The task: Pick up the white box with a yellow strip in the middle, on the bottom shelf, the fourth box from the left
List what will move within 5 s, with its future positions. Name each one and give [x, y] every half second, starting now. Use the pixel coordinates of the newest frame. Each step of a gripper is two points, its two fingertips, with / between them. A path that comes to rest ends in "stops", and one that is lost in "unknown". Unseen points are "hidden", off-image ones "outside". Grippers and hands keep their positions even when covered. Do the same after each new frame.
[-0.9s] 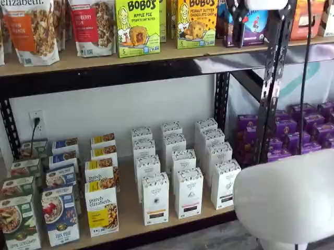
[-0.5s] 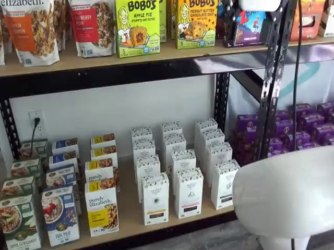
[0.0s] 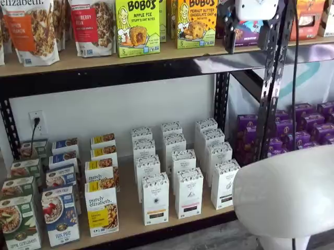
gripper: [230, 50]/[260, 48] [223, 70]/[251, 67] [212, 97]/[240, 93] [199, 113]/[226, 109] [188, 126]/[215, 121] [177, 143]/[203, 138] [169, 158]/[194, 153] [169, 169]/[192, 164] [169, 178]/[190, 174] [167, 183]/[186, 179] [161, 186]/[180, 181]

